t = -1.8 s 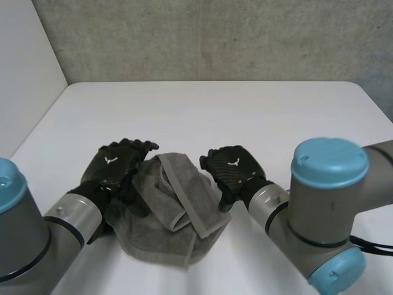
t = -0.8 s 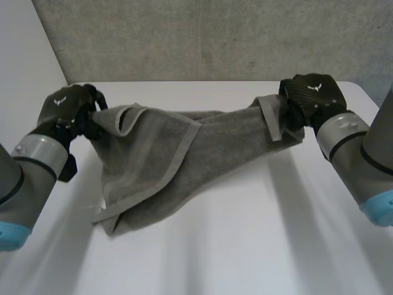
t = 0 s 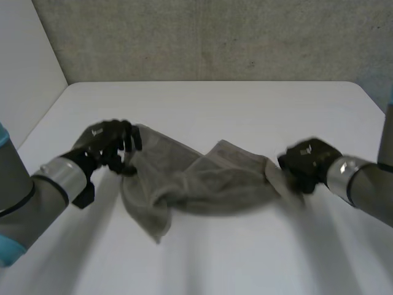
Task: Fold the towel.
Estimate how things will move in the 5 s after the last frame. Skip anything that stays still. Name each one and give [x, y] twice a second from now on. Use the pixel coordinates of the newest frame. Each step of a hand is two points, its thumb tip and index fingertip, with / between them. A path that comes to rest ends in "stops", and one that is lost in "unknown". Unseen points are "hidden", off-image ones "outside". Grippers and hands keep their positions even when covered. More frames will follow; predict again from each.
grey towel: [200, 181] [206, 187] [206, 186] [206, 185] [202, 189] [198, 193] [199, 148] [196, 116] [184, 148] [190, 154] [184, 155]
left hand: [134, 171]/[139, 148] [130, 182]/[145, 113] [143, 209]/[148, 159] [150, 214]/[147, 192] [134, 209]/[134, 187] [118, 204]/[121, 182] [115, 145]/[117, 123] [117, 107]/[118, 86] [121, 169]/[132, 147] [112, 187]/[128, 160] [111, 198]/[126, 170]
right hand: [301, 190]/[281, 165] [317, 163]/[286, 105] [266, 173]/[239, 132] [252, 185]/[232, 159] [244, 188]/[220, 155] [236, 192]/[208, 152] [246, 113]/[228, 78] [260, 70]/[247, 41] [275, 188]/[243, 152] [262, 157]/[234, 110] [251, 167]/[235, 147]

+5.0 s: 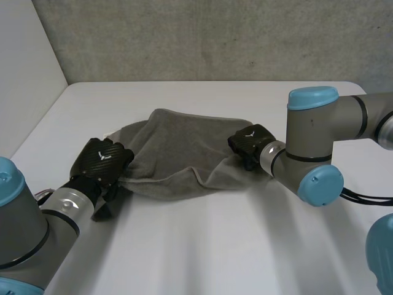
grey towel: [184, 155] [185, 155] [228, 150] [230, 122] [221, 162] [218, 170] [216, 166] [214, 161] [213, 152] [212, 150] [210, 171]
left hand: [111, 197]/[126, 169] [117, 211]/[130, 184] [112, 214]/[126, 185] [57, 121]/[69, 81] [82, 118]/[92, 92] [89, 140]/[99, 118] [86, 161]/[97, 138] [82, 182]/[94, 158] [62, 163]/[74, 137] [54, 151]/[65, 123] [88, 163]/[99, 141]
right hand: [249, 168]/[232, 148] [311, 146]/[301, 122] [374, 132]/[366, 104] [389, 86]/[388, 51] [345, 117]/[325, 91] [335, 146]/[309, 117] [338, 170]/[309, 133] [341, 194]/[309, 148] [351, 167]/[327, 130] [356, 147]/[338, 119] [338, 159]/[319, 134]

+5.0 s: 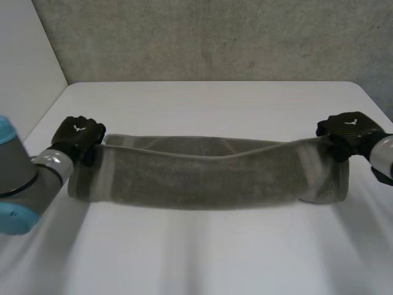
grey towel: [210, 171] [212, 157] [210, 163] [210, 163] [212, 164] [216, 166] [221, 168] [222, 169] [226, 169] [226, 170] [204, 173]
left hand: [88, 163]/[99, 141] [105, 145]/[114, 125] [108, 163]/[122, 112] [104, 179]/[117, 119] [112, 189]/[125, 126] [116, 182]/[128, 118] [119, 174]/[132, 110] [138, 176]/[152, 112] [149, 179]/[165, 115] [147, 174]/[161, 109] [141, 154]/[145, 85]
right hand: [338, 159]/[319, 134] [319, 142]/[309, 118] [322, 165]/[309, 120] [334, 186]/[319, 150] [310, 187]/[297, 165] [263, 182]/[244, 152] [216, 177]/[192, 139] [252, 189]/[231, 151] [293, 192]/[277, 159] [277, 190]/[259, 160] [193, 209]/[165, 170]

